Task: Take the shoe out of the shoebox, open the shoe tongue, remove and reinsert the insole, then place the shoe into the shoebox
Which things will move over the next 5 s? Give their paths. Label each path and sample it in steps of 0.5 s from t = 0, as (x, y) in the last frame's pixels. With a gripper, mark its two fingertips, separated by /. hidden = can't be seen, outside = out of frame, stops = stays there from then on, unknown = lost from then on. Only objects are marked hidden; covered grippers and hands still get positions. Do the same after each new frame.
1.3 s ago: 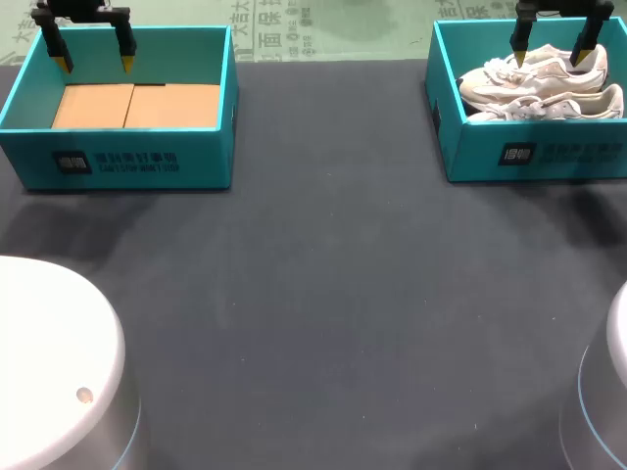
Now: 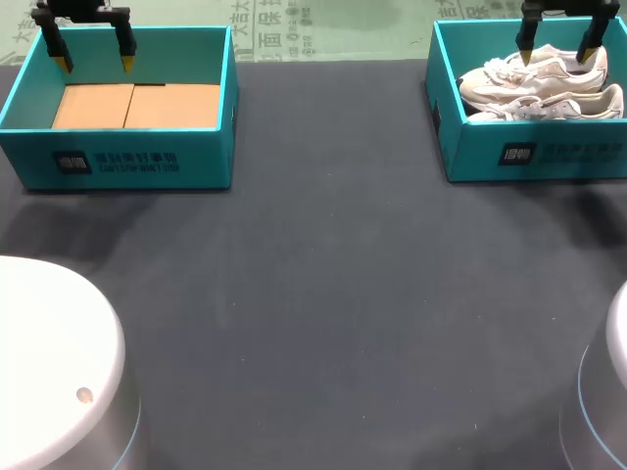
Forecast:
white sneaker: (545, 116) (545, 116) (545, 116) (545, 116) (545, 116) (545, 116) (545, 116) (545, 113) (545, 107) (544, 97) (550, 77)
robot's right gripper: (529, 62)/(580, 60) (572, 62)/(623, 57) (591, 69)/outside (594, 82)/outside (596, 94)/outside (600, 101)/outside (600, 109)/outside (599, 120)/outside (610, 116)/(619, 115) (616, 96)/(625, 95) outside

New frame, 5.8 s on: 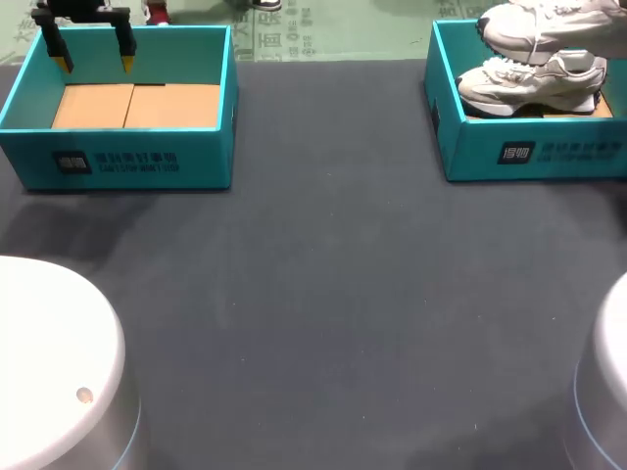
white sneaker: (570, 25) (561, 22) (548, 32) (534, 42) (511, 63) (460, 119) (418, 165) (399, 187) (363, 228) (324, 267) (306, 289)
robot's right gripper: outside outside outside outside (614, 52)/(625, 51) (558, 115)/(571, 114) (509, 166)/(521, 165) (508, 164)/(520, 163) (463, 218)/(475, 217) (418, 256)/(429, 255) (397, 280)/(407, 279)

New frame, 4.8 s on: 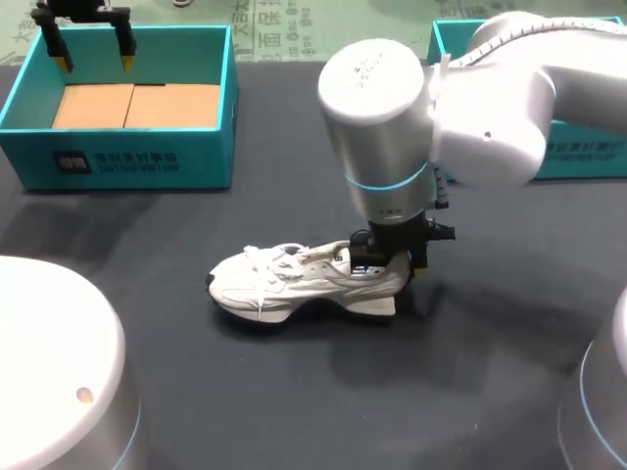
white sneaker: (310, 282) (301, 300) stops
robot's right gripper: (404, 270)/(415, 269) (393, 289)/(403, 288) (391, 293)/(406, 292) (366, 276)/(420, 272) (379, 255)/(433, 239) (409, 252)/(451, 229) (419, 256)/(447, 230) (428, 275)/(447, 241) (432, 284)/(449, 246) (433, 302)/(438, 256) (445, 310)/(448, 265)

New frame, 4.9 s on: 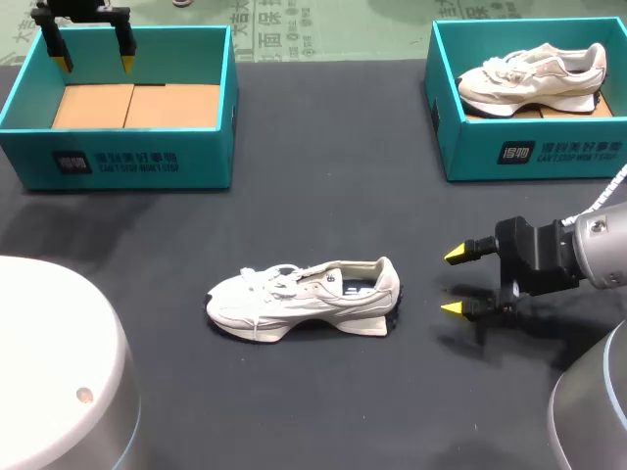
robot's left gripper: (75, 66)/(127, 66) (75, 66)/(127, 66) (75, 66)/(127, 66) (75, 66)/(127, 66) (75, 66)/(127, 66) (75, 66)/(127, 66) (75, 66)/(127, 66) (75, 66)/(127, 66) (75, 66)/(127, 66) (75, 66)/(127, 66) (111, 87)/(166, 88)
robot's right gripper: (445, 308)/(448, 263) (446, 316)/(449, 271) (448, 309)/(451, 268) (423, 312)/(424, 271) (397, 318)/(400, 275) (380, 318)/(383, 275) (369, 319)/(372, 276) (361, 320)/(364, 278) stops

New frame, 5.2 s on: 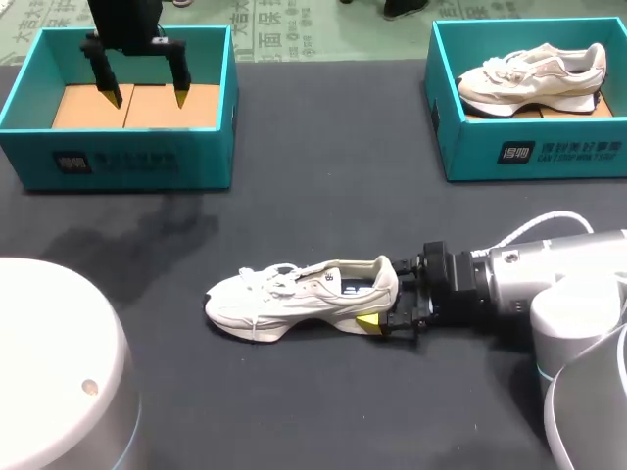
robot's left gripper: (126, 102)/(181, 101) (158, 134)/(214, 133) (161, 137)/(218, 136) (184, 167)/(242, 167) (237, 216)/(297, 219) (267, 246)/(327, 251) (287, 261)/(345, 265) (294, 270)/(349, 275) (295, 277)/(348, 284) (290, 281)/(342, 289) (284, 279)/(332, 289)

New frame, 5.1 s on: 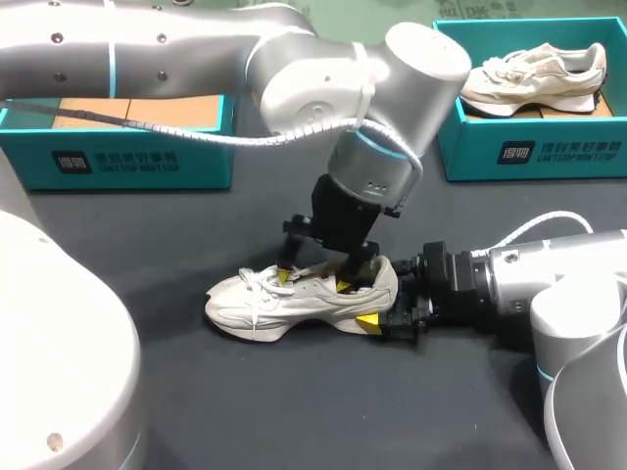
robot's left gripper: (286, 278)/(331, 287) (302, 279)/(325, 283) (310, 276)/(320, 278) (310, 273)/(312, 273) (291, 267)/(293, 267) (250, 269)/(251, 269) (223, 288)/(225, 288) (216, 302)/(217, 301) (199, 292)/(220, 289) (216, 255)/(238, 255) (246, 218)/(262, 225)

